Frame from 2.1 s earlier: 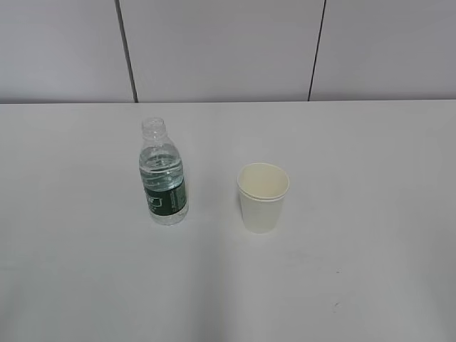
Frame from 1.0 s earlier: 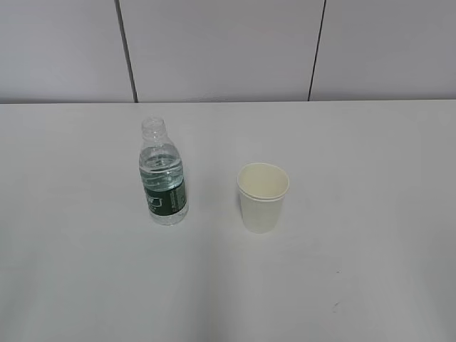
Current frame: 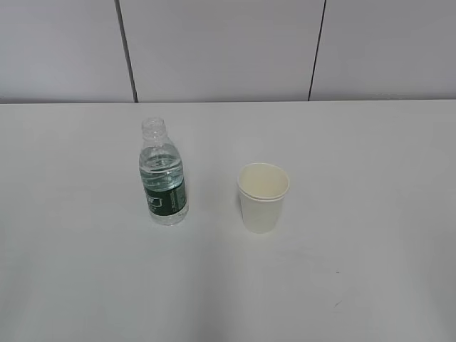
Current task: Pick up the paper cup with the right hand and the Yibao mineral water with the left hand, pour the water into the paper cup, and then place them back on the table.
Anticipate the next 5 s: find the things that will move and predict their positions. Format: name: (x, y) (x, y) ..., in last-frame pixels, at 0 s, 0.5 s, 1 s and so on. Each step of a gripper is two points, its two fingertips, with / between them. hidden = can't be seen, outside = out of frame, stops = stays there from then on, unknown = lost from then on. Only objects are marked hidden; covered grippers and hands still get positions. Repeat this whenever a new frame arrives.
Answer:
robot's left gripper: outside outside outside outside outside outside outside/(0, 151) (22, 193)/(53, 202) (49, 224)/(78, 238) (47, 221)/(82, 237) (59, 202)/(90, 218)
robot's right gripper: outside outside outside outside outside (434, 195)/outside (384, 205)/(419, 191) (352, 242)/(380, 224) (324, 271)/(352, 243) (305, 242)/(330, 214) (288, 228)/(311, 200)

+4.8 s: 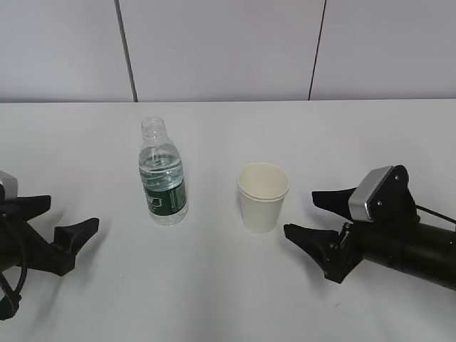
white paper cup: (262, 197) (262, 197) (262, 197) (263, 196) (264, 195) (264, 194) (264, 194) (266, 196) (272, 192) stops
robot's left gripper: (58, 205)/(89, 222) (68, 190)/(98, 206) (72, 188)/(102, 203) (74, 194)/(103, 210) (74, 194)/(103, 209) (75, 194)/(103, 209) (81, 197)/(107, 213) (108, 191)/(132, 209) (113, 196)/(136, 212) stops
robot's right gripper: (290, 230)/(314, 201) (283, 228)/(307, 202) (273, 228)/(294, 205) (255, 221)/(276, 197) (244, 215)/(266, 193) (246, 213)/(265, 193) (245, 213)/(265, 193) (246, 215)/(265, 196) (252, 211)/(272, 191) stops

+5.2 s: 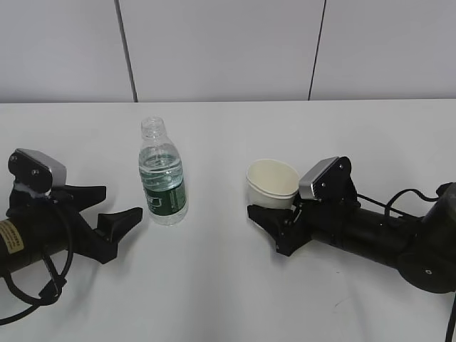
clear water bottle with green label: (163, 176) (163, 176) (163, 176) (163, 176) (163, 176) (161, 174) (159, 172) (158, 170) (157, 167) stops
white paper cup: (272, 192) (272, 192) (272, 192) (272, 192) (272, 192) (272, 192) (272, 192) (259, 197) (245, 202) (232, 208) (223, 210)
robot's left gripper: (112, 196)/(136, 212) (115, 197)/(141, 213) (125, 186)/(153, 204) (151, 183)/(177, 203) (159, 179)/(184, 196) (162, 181)/(183, 195) (164, 182)/(181, 194) (163, 180)/(180, 192) (162, 172)/(178, 187) (160, 164)/(175, 182) (157, 157)/(171, 176)
robot's right gripper: (254, 211)/(273, 192) (254, 210)/(274, 191) (254, 210)/(274, 191) (254, 210)/(274, 191) (254, 210)/(274, 191) (254, 210)/(274, 191) (254, 210)/(274, 191) (251, 214)/(269, 193) (240, 220)/(255, 197) (218, 230)/(231, 203) (200, 226)/(214, 198)

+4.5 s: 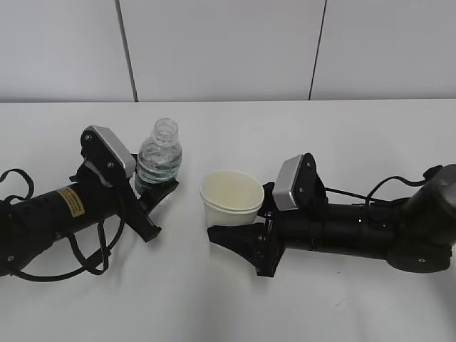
white paper cup: (232, 208) (222, 210) (213, 213) (206, 215) (206, 219) (206, 227) (204, 232) (204, 231) (204, 231) (203, 228) (201, 224)
robot's left gripper: (160, 164)/(175, 182) (157, 156)/(171, 176) (156, 155)/(169, 176) (157, 154)/(167, 176) (158, 154)/(166, 176) (159, 153)/(164, 175) (156, 145)/(161, 166) (154, 136)/(158, 157) (154, 136)/(157, 157) (153, 136)/(155, 155) (153, 134)/(155, 154)
robot's right gripper: (216, 230)/(230, 203) (201, 226)/(214, 198) (197, 233)/(211, 206) (191, 238)/(205, 210) (192, 239)/(205, 212) (194, 248)/(207, 220) (192, 254)/(205, 226) (191, 254)/(205, 226) (191, 254)/(205, 226) (191, 251)/(205, 223) (188, 244)/(202, 217)

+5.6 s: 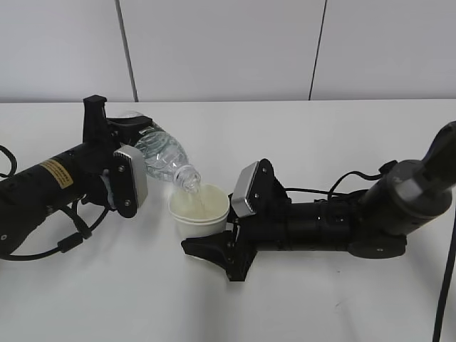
clear water bottle with green label: (157, 150) (157, 149) (157, 147) (158, 141) (158, 135) (155, 127) (148, 117) (150, 118) (158, 129) (167, 150) (173, 169)
white paper cup: (200, 221) (200, 220) (199, 218) (200, 215) (202, 212) (204, 206) (208, 196) (217, 187) (247, 175) (284, 166) (297, 171)
robot's left gripper: (151, 125)/(154, 145) (151, 124)/(154, 144) (151, 122)/(154, 142) (153, 106)/(157, 126) (153, 106)/(157, 126) (149, 105)/(156, 125) (146, 106)/(159, 124) (146, 112)/(162, 125) (166, 138)/(179, 150) (176, 159)/(188, 171) (180, 178)/(191, 190)
robot's right gripper: (189, 243)/(202, 215) (188, 242)/(201, 214) (188, 241)/(200, 212) (189, 235)/(202, 208) (191, 232)/(205, 206) (195, 228)/(210, 203) (196, 222)/(210, 196) (201, 207)/(215, 181) (234, 191)/(252, 172) (264, 186)/(283, 168) (279, 194)/(301, 181)

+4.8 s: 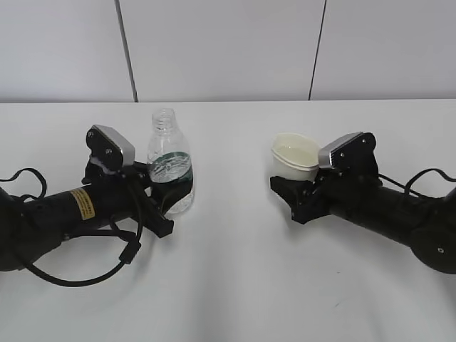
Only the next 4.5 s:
clear water bottle with green label: (170, 165) (177, 175) (185, 188) (187, 193) (186, 192) stops
white paper cup: (295, 166) (301, 177) (308, 174) (305, 176) stops
robot's left gripper: (177, 173)/(189, 184) (184, 183)/(195, 196) (193, 196)/(202, 211) (195, 194)/(208, 219) (186, 197)/(200, 222) (156, 205)/(171, 229) (110, 197)/(130, 213) (66, 181)/(92, 193) (36, 177)/(64, 184) (15, 169)/(44, 173)
robot's right gripper: (275, 183)/(297, 168) (283, 191)/(306, 179) (288, 188)/(313, 176) (280, 192)/(308, 177) (291, 205)/(321, 190) (304, 221)/(336, 207) (333, 222)/(370, 215) (383, 212)/(423, 215) (391, 195)/(429, 199) (384, 175)/(422, 176)

